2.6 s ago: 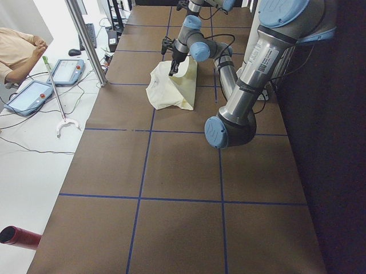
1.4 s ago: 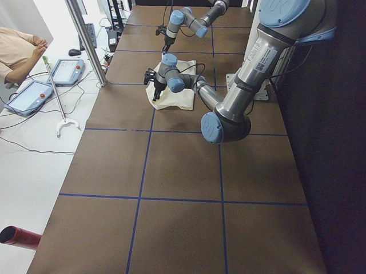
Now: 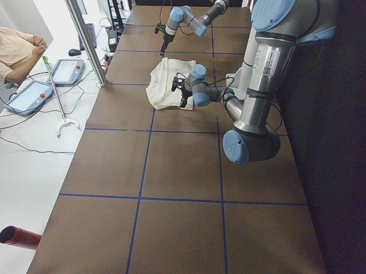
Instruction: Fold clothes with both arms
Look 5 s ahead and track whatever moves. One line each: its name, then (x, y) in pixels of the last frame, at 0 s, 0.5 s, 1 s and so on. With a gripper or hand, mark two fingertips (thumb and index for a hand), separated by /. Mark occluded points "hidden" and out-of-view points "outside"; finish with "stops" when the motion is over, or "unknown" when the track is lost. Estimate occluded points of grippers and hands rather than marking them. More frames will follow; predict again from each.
cream garment: (172, 84) (172, 84) (171, 85) (170, 86) (167, 87) (159, 91) (153, 94) stops
person's hand: (41, 45)/(45, 43) (40, 45)/(44, 43) (39, 45)/(44, 43) (39, 45)/(44, 44) (38, 45)/(43, 44) (36, 44)/(41, 43) (33, 42)/(38, 41) (30, 39)/(35, 37) (22, 37)/(26, 35) (13, 36)/(16, 34) (12, 33)/(12, 31)
robot's left gripper: (180, 106)/(182, 95) (188, 110)/(189, 101) (190, 108)/(191, 105) (190, 105)/(190, 105) (166, 112)/(167, 112) (128, 112)/(128, 111) (120, 108)/(121, 107) (124, 111)/(129, 101) (129, 111)/(135, 100) stops
robot's right gripper: (161, 55)/(165, 49) (161, 55)/(164, 49) (161, 55)/(164, 49) (161, 55)/(165, 49) (162, 56)/(165, 49) (162, 56)/(165, 49) (163, 56)/(166, 50) (163, 61)/(167, 55) (163, 75)/(166, 70) (165, 78)/(167, 75) (167, 79)/(169, 76)

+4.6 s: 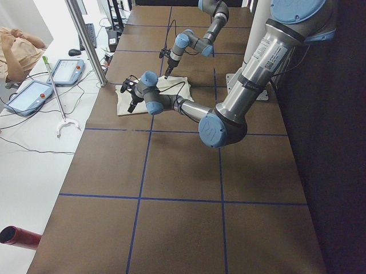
cream garment: (153, 96) (153, 96) (156, 93) (163, 87) (165, 85) (168, 83) stops
person's hand: (10, 35)/(14, 33) (12, 32)/(11, 30) (14, 30)/(10, 28) (16, 31)/(13, 28) (16, 31)/(13, 28) (16, 30)/(13, 28) (16, 30)/(13, 28) (16, 31)/(13, 30) (16, 32)/(14, 31) (18, 33)/(16, 33) (20, 33)/(20, 36)
robot's right gripper: (166, 79)/(168, 75) (167, 79)/(168, 77) (168, 76)/(168, 76) (176, 68)/(176, 68) (184, 66)/(184, 66) (186, 67)/(187, 65) (195, 70)/(194, 64) (202, 73)/(198, 66) (203, 74)/(199, 68) (204, 75)/(201, 70) (203, 74)/(201, 72)

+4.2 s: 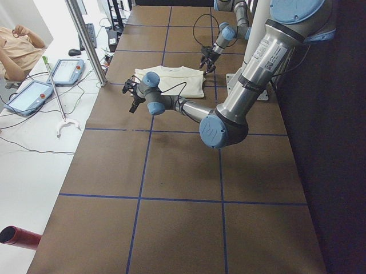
person's hand: (17, 33)/(14, 32) (19, 33)/(17, 34) (21, 34)/(21, 37) (23, 34)/(24, 38) (24, 34)/(25, 37) (24, 33)/(26, 36) (23, 27)/(21, 27) (22, 25)/(19, 24) (23, 26)/(20, 25) (24, 27)/(21, 27) (25, 28)/(22, 28)
robot's left gripper: (131, 111)/(137, 100) (131, 112)/(137, 100) (131, 111)/(137, 100) (131, 111)/(137, 100) (131, 111)/(137, 100) (132, 112)/(138, 101) (135, 108)/(140, 96) (162, 103)/(164, 90) (191, 100)/(190, 88) (201, 98)/(198, 88) (204, 98)/(200, 88)
robot's right gripper: (204, 75)/(200, 69) (204, 75)/(201, 71) (201, 73)/(201, 72) (197, 69)/(197, 69) (200, 65)/(200, 65) (204, 66)/(204, 66) (202, 66)/(202, 62) (197, 61)/(199, 58) (194, 59)/(196, 57) stops

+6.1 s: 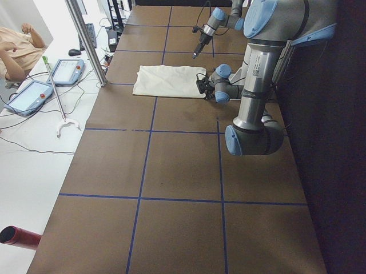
person's hand: (26, 29)/(23, 30) (26, 27)/(23, 27) (27, 31)/(26, 33) (27, 34)/(28, 37) (25, 35)/(24, 36) (23, 35)/(20, 35) (20, 36)/(16, 35) (16, 37)/(12, 36) (12, 39)/(8, 37) stops
robot's left gripper: (205, 98)/(201, 89) (204, 97)/(201, 89) (203, 96)/(201, 90) (202, 93)/(202, 93) (202, 92)/(202, 92) (202, 91)/(202, 91) stops
robot's right gripper: (193, 58)/(196, 56) (193, 58)/(196, 57) (193, 59)/(196, 57) (194, 61)/(198, 59) (200, 67)/(205, 65) (201, 72)/(206, 69) (200, 72)/(206, 69) (200, 74)/(205, 71) (199, 74)/(204, 71) (199, 74)/(201, 73) (198, 72)/(198, 72)

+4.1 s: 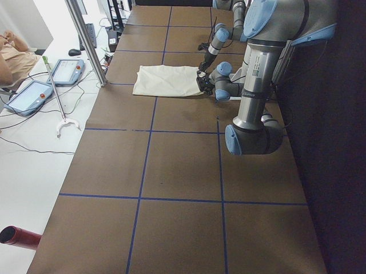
cream garment: (170, 81) (170, 80) (170, 80) (174, 80) (183, 83) (184, 85) (182, 86) stops
robot's left gripper: (202, 91)/(202, 90) (202, 90)/(202, 90) (203, 87)/(202, 87) (209, 70)/(209, 70) (214, 63)/(214, 63) (197, 68)/(197, 67) (182, 77)/(182, 77) (176, 85)/(176, 84) (175, 88)/(175, 88) (172, 89)/(173, 82) (170, 89)/(172, 78)
robot's right gripper: (199, 74)/(203, 72) (199, 74)/(200, 73) (198, 71)/(198, 71) (203, 60)/(203, 60) (209, 52)/(209, 52) (192, 56)/(192, 56) (178, 66)/(178, 65) (174, 72)/(174, 72) (173, 72)/(173, 72) (169, 72)/(174, 68) (177, 76)/(180, 70)

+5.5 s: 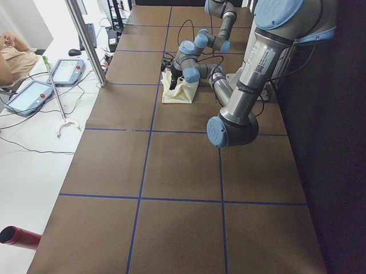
robot's left gripper: (170, 89)/(172, 78) (171, 89)/(172, 78) (171, 90)/(173, 79) (173, 91)/(178, 79) (175, 93)/(184, 83) (178, 100)/(188, 91) (184, 94)/(194, 86) (187, 91)/(197, 84) (188, 91)/(195, 86) (193, 91)/(193, 91) (196, 91)/(196, 91)
robot's right gripper: (181, 80)/(182, 73) (168, 78)/(170, 70) (157, 72)/(160, 64) (156, 70)/(159, 63) stops

